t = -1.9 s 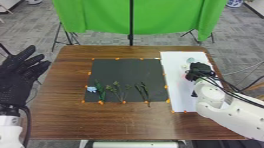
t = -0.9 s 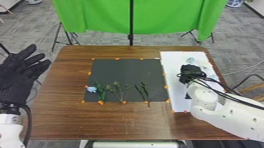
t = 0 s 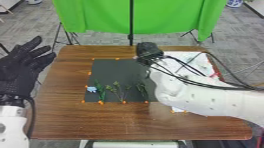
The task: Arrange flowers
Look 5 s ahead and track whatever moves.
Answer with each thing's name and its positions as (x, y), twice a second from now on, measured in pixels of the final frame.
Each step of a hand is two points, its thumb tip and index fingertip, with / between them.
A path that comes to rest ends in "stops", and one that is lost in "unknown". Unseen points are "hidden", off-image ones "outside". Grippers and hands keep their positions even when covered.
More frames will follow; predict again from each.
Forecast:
pink flower head: (138, 58) hidden hidden hidden hidden hidden (101, 85) stops
left black-gloved robot hand: (40, 67)/(55, 54) (42, 57)/(58, 43) (49, 49)/(64, 35) (51, 49)/(67, 35) (53, 48)/(70, 34) (55, 47)/(71, 33) (52, 48)/(68, 34) (40, 62)/(54, 49) (34, 71)/(47, 58) (36, 73)/(50, 60) (38, 73)/(52, 60)
right black-gloved robot hand: (142, 62)/(138, 58) (110, 70)/(105, 67) (104, 74)/(99, 70) (102, 82)/(98, 79) (103, 82)/(98, 79) (103, 82)/(97, 78) (109, 77)/(99, 74) (133, 60)/(123, 57) (165, 54)/(154, 52) (201, 68)/(191, 66) (215, 79)/(208, 78)

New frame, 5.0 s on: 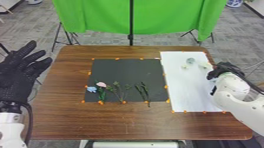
pale blue flower head: (213, 78) hidden hidden hidden (118, 72) (111, 81) (112, 83) (113, 84) (113, 84) (115, 86) (115, 86)
left black-gloved robot hand: (38, 73)/(52, 60) (39, 72)/(53, 59) (39, 71)/(53, 58) (40, 70)/(54, 57) (40, 64)/(54, 51) (41, 59)/(56, 45) (43, 57)/(59, 43) (44, 56)/(60, 42) (45, 56)/(60, 42) (45, 56)/(61, 42) (34, 57)/(48, 43)
right black-gloved robot hand: (215, 79)/(208, 78) (212, 82)/(206, 81) (199, 82)/(195, 80) (181, 81)/(177, 77) (138, 75)/(134, 71) (113, 81)/(108, 78) (114, 83)/(109, 80) (115, 84)/(110, 81) (115, 84)/(110, 81) (116, 82)/(108, 79) (119, 72)/(110, 68)

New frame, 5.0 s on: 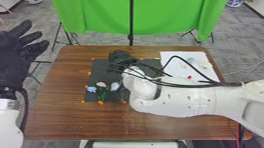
small white flower head: (185, 67) hidden hidden hidden hidden hidden hidden hidden (125, 73) hidden hidden
left black-gloved robot hand: (34, 57)/(48, 43) (35, 70)/(49, 56) (36, 70)/(50, 57) (38, 69)/(52, 55) (39, 67)/(53, 54) (41, 66)/(55, 53) (41, 66)/(56, 52) (41, 63)/(56, 49) (41, 61)/(56, 47) (43, 59)/(58, 45) (45, 58)/(60, 44)
right black-gloved robot hand: (119, 72)/(110, 68) (146, 56)/(136, 55) (179, 60)/(170, 60) (182, 64)/(175, 64) (186, 68)/(180, 68) (188, 71)/(183, 71) (181, 72)/(177, 70) (152, 74)/(148, 71) (129, 76)/(124, 73) (128, 80)/(123, 78) (127, 85)/(123, 83)

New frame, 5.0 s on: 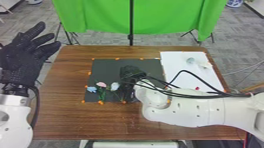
large white flower head: (204, 65) (204, 65) (204, 65) hidden hidden (204, 65) hidden hidden hidden (174, 62) (140, 72)
left black-gloved robot hand: (45, 58)/(60, 44) (41, 63)/(56, 50) (38, 69)/(52, 56) (38, 74)/(51, 61) (38, 79)/(51, 66) (43, 78)/(56, 65) (42, 76)/(55, 63) stops
right black-gloved robot hand: (127, 85)/(123, 83) (130, 84)/(124, 82) (133, 83)/(126, 81) (161, 71)/(153, 69) (195, 55)/(186, 54) (206, 64)/(199, 63) (205, 70)/(200, 72) (200, 66)/(195, 66) (195, 62)/(190, 60) (176, 64)/(171, 60) (142, 74)/(137, 70)

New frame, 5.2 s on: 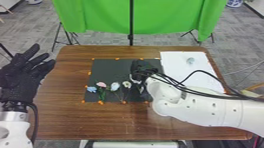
grey-teal flower head: (191, 61) (191, 61) (191, 61) hidden hidden hidden hidden (185, 63) (173, 74) (162, 85) (156, 88)
left black-gloved robot hand: (41, 75)/(54, 62) (42, 74)/(55, 61) (42, 77)/(56, 64) (44, 75)/(57, 62) (44, 75)/(57, 62) (44, 75)/(58, 62) (44, 76)/(58, 62) (44, 78)/(57, 65) (45, 78)/(59, 65) stops
right black-gloved robot hand: (138, 79)/(133, 76) (140, 82)/(134, 79) (146, 67)/(137, 63) (181, 53)/(171, 53) (185, 58)/(178, 58) (190, 63)/(184, 63) (193, 67)/(188, 67) (189, 65)/(184, 62) (177, 76)/(173, 72) (166, 87)/(162, 83) (160, 90)/(156, 86)

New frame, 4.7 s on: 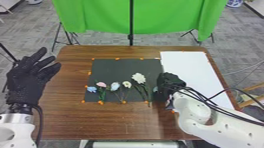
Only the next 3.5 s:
grey-teal flower head: (157, 89) (154, 87) (152, 85) stops
left black-gloved robot hand: (47, 78)/(60, 65) (47, 78)/(61, 65) (48, 79)/(61, 66) (47, 80)/(61, 67) (46, 81)/(59, 68) (43, 84)/(55, 71) (45, 82)/(57, 69) (47, 80)/(60, 67)
right black-gloved robot hand: (161, 91)/(158, 87) (158, 90)/(155, 85) (156, 88)/(152, 84) (154, 88)/(149, 80) (151, 76)/(152, 65) (167, 68)/(169, 59) (185, 64)/(185, 58) (196, 62)/(194, 58)

